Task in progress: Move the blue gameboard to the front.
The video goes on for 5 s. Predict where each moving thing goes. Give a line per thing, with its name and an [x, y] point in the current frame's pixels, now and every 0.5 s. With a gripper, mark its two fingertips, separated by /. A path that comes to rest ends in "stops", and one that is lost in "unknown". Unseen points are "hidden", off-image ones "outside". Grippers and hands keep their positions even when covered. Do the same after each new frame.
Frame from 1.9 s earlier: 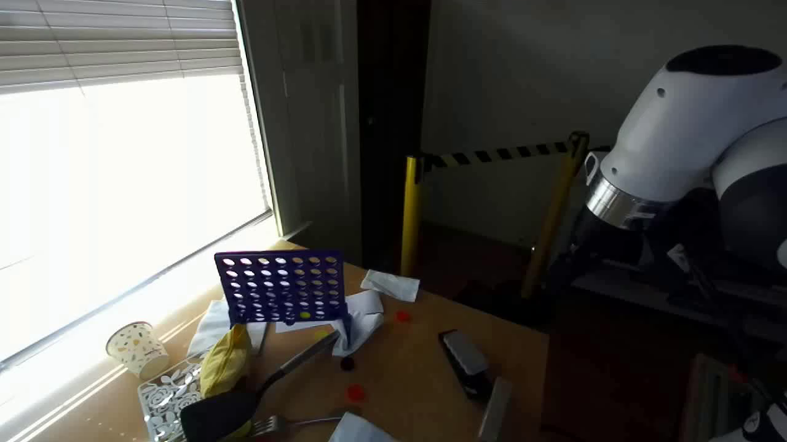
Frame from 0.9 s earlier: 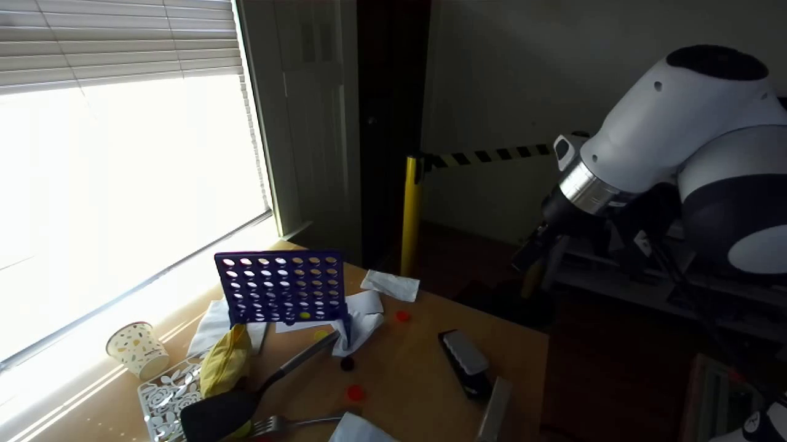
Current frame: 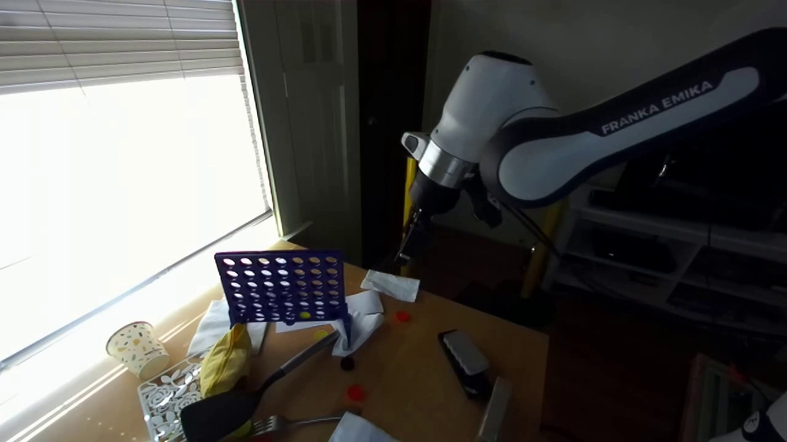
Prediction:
blue Connect Four gameboard: [283, 290] [283, 290] [283, 290] [283, 290] [283, 290] [284, 288] [283, 285] [273, 266] [260, 241] [269, 232] [295, 248]
gripper: [406, 233]/[399, 261] [384, 221]/[380, 249] [384, 222]/[379, 250] [361, 223]/[356, 251] [333, 232]/[332, 261] [319, 242]/[319, 260] [318, 250]/[318, 256] [311, 237]/[311, 242] [305, 204]/[305, 209] [306, 186]/[308, 190] [334, 189]/[340, 193]

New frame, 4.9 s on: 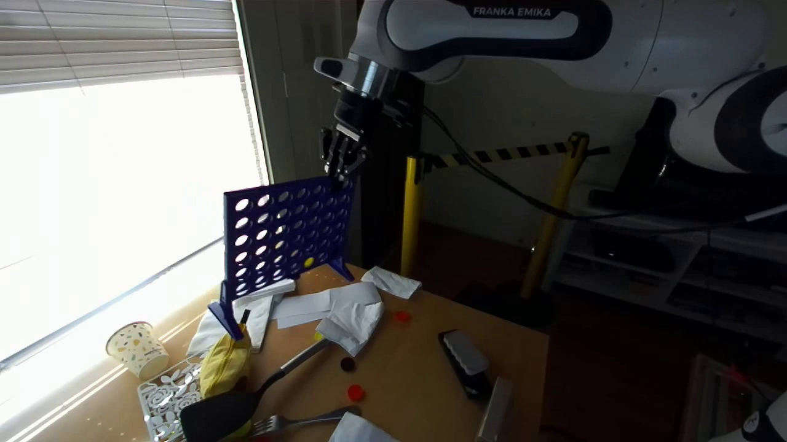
blue Connect Four gameboard: [287, 242] [348, 284] [370, 288] [395, 295] [404, 302] [410, 310] [415, 318] [412, 321] [407, 325] stops
gripper: [330, 185]/[335, 189] [380, 220]/[387, 222] [391, 223]/[398, 226] [415, 230]/[422, 232] [420, 238]/[427, 239] [422, 247]/[429, 249] [427, 253]/[435, 255] [426, 257]/[433, 258] [419, 261]/[426, 263] stops

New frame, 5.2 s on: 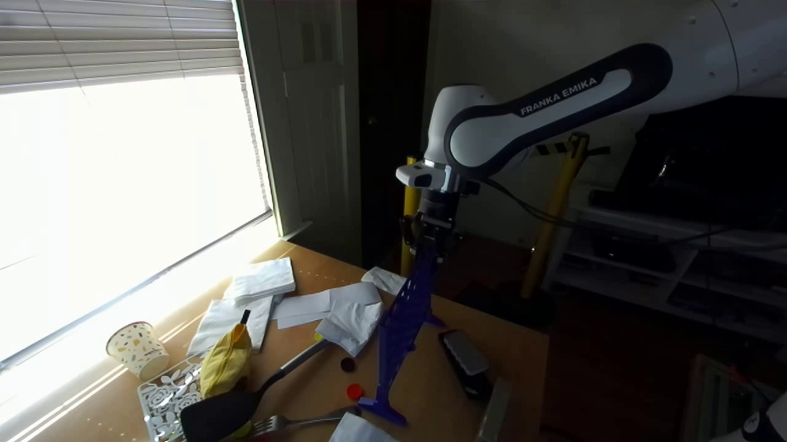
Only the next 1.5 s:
gripper: [418, 264]/[433, 269] [415, 239]/[452, 251] [454, 201]/[502, 209] [454, 198]/[495, 210]

